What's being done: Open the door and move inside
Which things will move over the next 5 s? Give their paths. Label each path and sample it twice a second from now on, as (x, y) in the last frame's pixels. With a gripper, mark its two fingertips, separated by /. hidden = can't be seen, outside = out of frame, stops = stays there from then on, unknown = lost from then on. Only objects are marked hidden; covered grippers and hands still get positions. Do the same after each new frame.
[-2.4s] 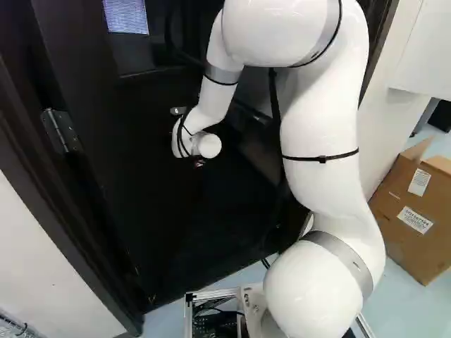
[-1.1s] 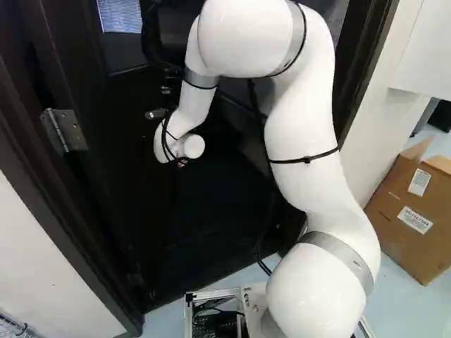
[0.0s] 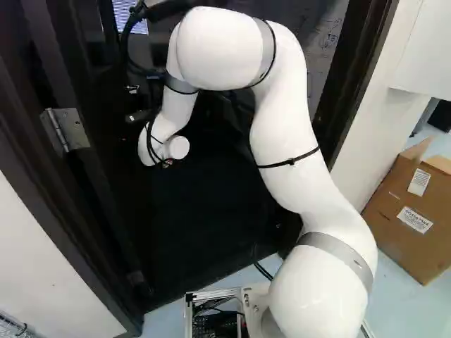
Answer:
dark door with window: (100, 123) (92, 122) (85, 121) (78, 120) (75, 120) stops
robot's right gripper: (123, 140)/(150, 130) (115, 140)/(142, 130) (106, 141)/(134, 130) (97, 143)/(125, 131) (100, 143)/(128, 131) (115, 139)/(143, 129) (129, 137)/(156, 129) (141, 136)/(168, 129) (151, 137)/(178, 130) (161, 138)/(188, 132) (172, 140)/(198, 134)

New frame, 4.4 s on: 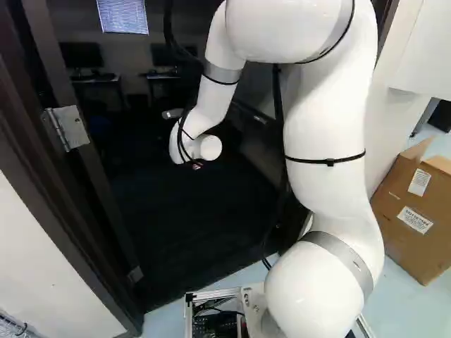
dark door with window: (73, 120) (73, 120) (73, 120) (73, 120) (73, 120) (73, 120) (73, 120) (68, 121) (73, 122) (82, 123) (90, 126)
robot's right gripper: (159, 138)/(186, 132) (170, 139)/(196, 133) (181, 140)/(207, 134) (191, 140)/(218, 135) (202, 142)/(229, 138) (214, 143)/(241, 140) stops

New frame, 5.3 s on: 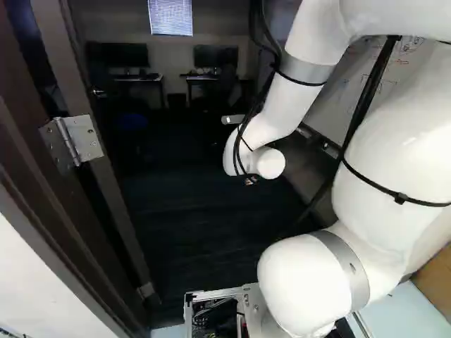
dark door with window: (90, 129) (76, 142) (60, 162) (52, 178) (44, 194) (38, 217) (36, 237) (34, 256) (32, 277) (30, 299) (25, 313)

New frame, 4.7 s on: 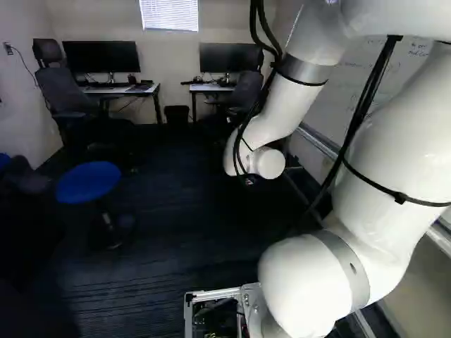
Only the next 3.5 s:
dark door with window: (28, 307) (23, 316) stops
robot's right gripper: (215, 143)/(243, 140) (215, 143)/(243, 140) (215, 143)/(243, 140) (217, 144)/(245, 141) (224, 147)/(252, 144) (231, 151)/(261, 149) (233, 153)/(264, 152) unknown

